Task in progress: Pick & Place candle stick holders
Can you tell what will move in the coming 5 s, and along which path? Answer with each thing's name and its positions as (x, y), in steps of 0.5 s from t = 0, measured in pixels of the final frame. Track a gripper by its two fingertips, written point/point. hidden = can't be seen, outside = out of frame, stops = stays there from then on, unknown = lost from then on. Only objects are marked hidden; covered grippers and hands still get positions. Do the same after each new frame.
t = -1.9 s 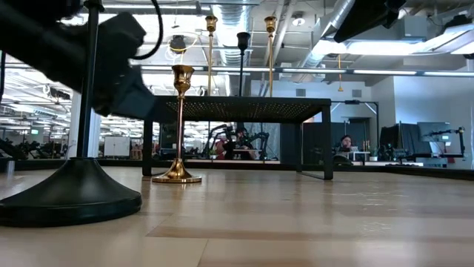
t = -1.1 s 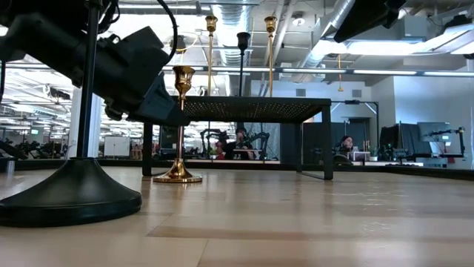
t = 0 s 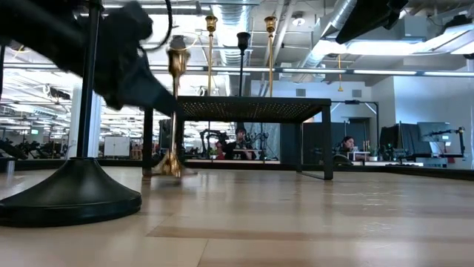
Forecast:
short gold candlestick holder: (173, 113) (180, 53) (187, 8) (200, 18) (220, 31) (223, 40) (214, 44) (205, 47) (193, 54) (193, 57) (194, 59)
robot's left gripper: (181, 107)/(181, 107) outside outside (201, 1)/(201, 0) (221, 6)/(221, 5) (227, 32)/(228, 31) (214, 51)/(214, 51) (209, 47)/(210, 47) (196, 53)/(196, 53) stops
robot's right gripper: (337, 43)/(337, 43) (339, 44)/(339, 44) (340, 44)/(340, 44) (337, 42)/(337, 42) (336, 31)/(336, 31) (341, 25)/(341, 25) (346, 19)/(346, 19) stops

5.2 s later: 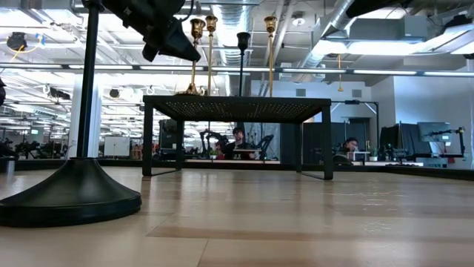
robot's left gripper: (197, 58)/(197, 58) (200, 64)/(201, 63) (199, 67)/(201, 65) (197, 60)/(199, 58) (197, 60)/(199, 58) (197, 62)/(200, 59) (196, 60)/(201, 54) (172, 47)/(172, 37) outside (82, 72)/(81, 72) (64, 123)/(63, 123)
robot's right gripper: (348, 16)/(348, 16) (348, 16)/(348, 16) (348, 16)/(348, 16) (349, 16)/(349, 16) (349, 16)/(349, 16) (349, 16)/(349, 16) (349, 16)/(349, 16) (352, 16)/(352, 16) (356, 10)/(356, 10) stops

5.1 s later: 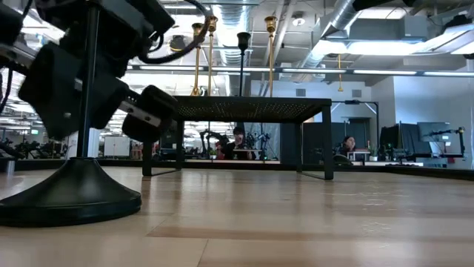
black candlestick holder: (84, 93) (104, 93) (124, 94) (145, 97) (205, 99) (273, 105) (276, 105) stops
robot's left gripper: (56, 129)/(55, 129) (30, 122)/(30, 122) (50, 138)/(50, 138) (110, 113)/(110, 112) (178, 170)/(178, 170) (269, 155)/(269, 155) (273, 160)/(273, 160) (248, 164)/(247, 164) (164, 71)/(164, 71) (149, 54)/(148, 54) (148, 55)/(148, 55)
robot's right gripper: (354, 8)/(354, 8) (354, 8)/(354, 8) (354, 8)/(354, 8) (354, 8)/(354, 8) (354, 8)/(354, 8) (354, 8)/(354, 8) (354, 8)/(354, 8) (355, 45)/(355, 45) (391, 33)/(391, 33) (382, 27)/(382, 27) (379, 14)/(379, 14)

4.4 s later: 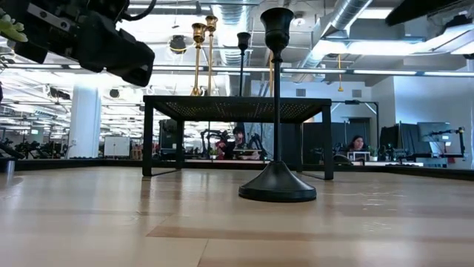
black candlestick holder: (277, 105) (277, 105) (277, 105) (277, 105) (277, 105) (277, 105) (277, 105) (277, 105) (277, 105) (280, 102) (281, 47)
robot's left gripper: (148, 54)/(148, 54) (148, 54)/(148, 54) (141, 46)/(140, 46) (122, 68)/(122, 68) (122, 66)/(122, 66) stops
robot's right gripper: (389, 23)/(389, 23) (374, 21)/(374, 21) (386, 24)/(386, 24) (384, 52)/(384, 52) (375, 83)/(375, 83) (359, 94)/(359, 94) (304, 117)/(304, 117) (291, 120)/(278, 126) (286, 90)/(267, 104) (273, 94)/(269, 98) (271, 53)/(270, 54)

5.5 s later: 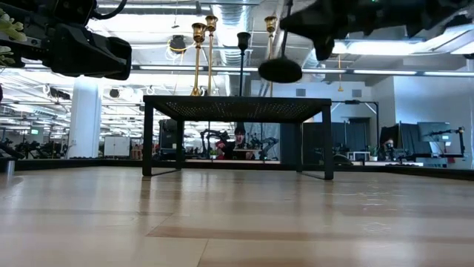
black candlestick holder: (285, 34) (285, 50) (285, 59) stops
robot's left gripper: (119, 63)/(119, 63) (119, 63)/(119, 63) (119, 63)/(119, 63) (119, 63)/(119, 63) (119, 63)/(119, 63) (121, 57)/(121, 57) (127, 38)/(127, 38) (128, 38)/(128, 38) (127, 16)/(127, 16) (124, 10)/(124, 10) (120, 15)/(119, 15)
robot's right gripper: (281, 21)/(281, 22) (278, 58)/(278, 58) (280, 64)/(280, 64) (279, 63)/(281, 68) (293, 47)/(295, 57) (324, 37)/(323, 43) (325, 40)/(325, 40) (325, 40)/(325, 40) (327, 35)/(327, 35) (349, 22)/(349, 22) (366, 14)/(366, 14)

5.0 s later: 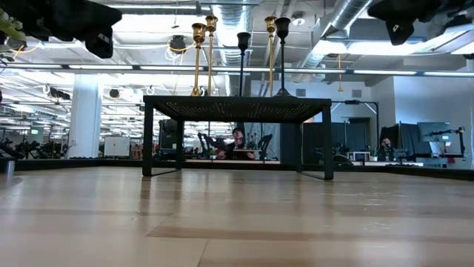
robot's left gripper: (120, 15)/(119, 15) (119, 16)/(119, 16) (119, 19)/(119, 19) (118, 20)/(118, 20) (118, 20)/(118, 20) (118, 20)/(118, 20) (118, 20)/(118, 20) (121, 16)/(121, 16) (94, 9)/(94, 9) (88, 39)/(88, 39) (87, 83)/(86, 83)
robot's right gripper: (366, 14)/(366, 14) outside (401, 5)/(401, 5) (381, 39)/(381, 39) (378, 49)/(378, 49) (373, 66)/(373, 66) stops

